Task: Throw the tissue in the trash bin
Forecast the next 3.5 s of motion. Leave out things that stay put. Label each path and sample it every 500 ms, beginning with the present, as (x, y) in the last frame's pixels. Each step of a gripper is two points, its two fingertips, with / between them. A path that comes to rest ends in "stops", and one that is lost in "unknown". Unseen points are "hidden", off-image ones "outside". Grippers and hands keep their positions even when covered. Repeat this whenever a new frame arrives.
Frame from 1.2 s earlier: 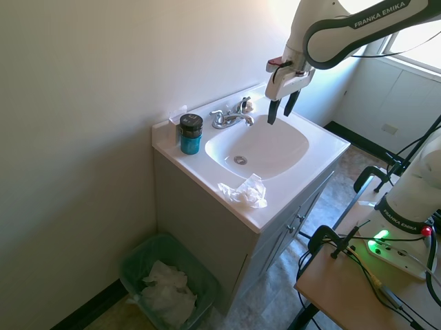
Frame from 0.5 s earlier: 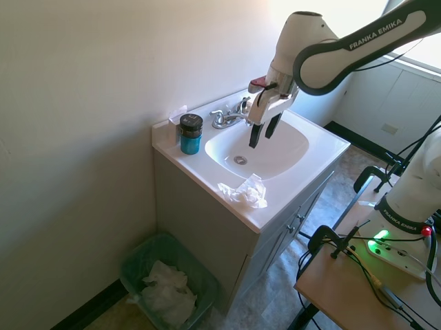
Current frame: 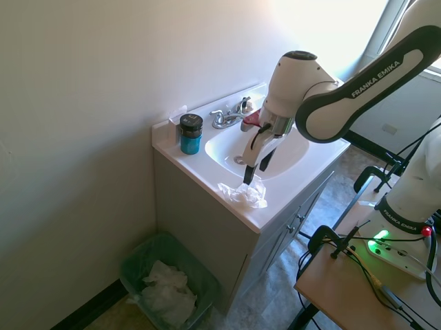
crumpled white tissue: (246, 192) (246, 193) (243, 193) (241, 192) (237, 190) (220, 188) (192, 193) (175, 213)
gripper: (262, 168)/(249, 181) (264, 184)/(250, 199) (261, 186)/(248, 201) (255, 189)/(246, 198) (250, 193)/(247, 196) (234, 188)/(234, 188) (201, 195)/(201, 195) (188, 214)/(188, 214)

